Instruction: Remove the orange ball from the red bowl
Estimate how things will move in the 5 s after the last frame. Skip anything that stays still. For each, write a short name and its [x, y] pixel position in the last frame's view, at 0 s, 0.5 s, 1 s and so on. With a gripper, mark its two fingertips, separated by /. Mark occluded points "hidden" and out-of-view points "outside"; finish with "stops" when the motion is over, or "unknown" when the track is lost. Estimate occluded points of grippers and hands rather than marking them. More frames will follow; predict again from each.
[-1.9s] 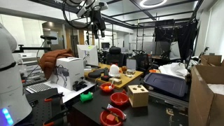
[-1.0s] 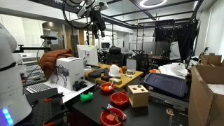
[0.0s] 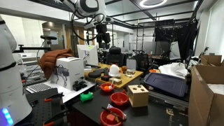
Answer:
gripper: [107, 48]/[101, 48] [112, 59]/[105, 57] [114, 67]/[107, 65] [113, 71]/[106, 69] [111, 74]/[105, 72] [109, 79]/[103, 77] [109, 82]/[103, 79] [108, 86]/[102, 84] [108, 87]/[102, 85] [112, 87]/[105, 85] [111, 87]/[105, 85]

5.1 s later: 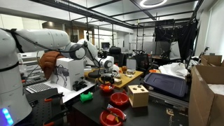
orange ball: [106, 88] [106, 88] [106, 88] [107, 88] [108, 87] [109, 87] [109, 87] [109, 87] [108, 88] [106, 91] [104, 92]
gripper: [111, 86]/[105, 85] [110, 87]/[104, 85] [109, 89]/[102, 86] [107, 89]/[103, 88] [106, 89]/[105, 88] [109, 87]/[108, 86] [109, 82]/[108, 82] [108, 84]/[107, 83] [106, 88]/[105, 88] [106, 91]/[105, 90] [103, 92]/[102, 91]

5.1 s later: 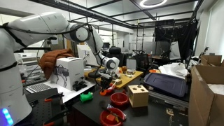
orange ball: [103, 92] [100, 95] [96, 96] [95, 96] [93, 98] stops
gripper: [103, 92]/[102, 92] [99, 95]/[98, 95] [96, 95]/[95, 95] [95, 96]/[93, 94] [99, 96]/[92, 92] [102, 93]/[95, 88] [109, 83]/[102, 79] [112, 75]/[106, 72] [112, 66]/[105, 64] [112, 59]/[105, 57] [115, 48]/[108, 48]

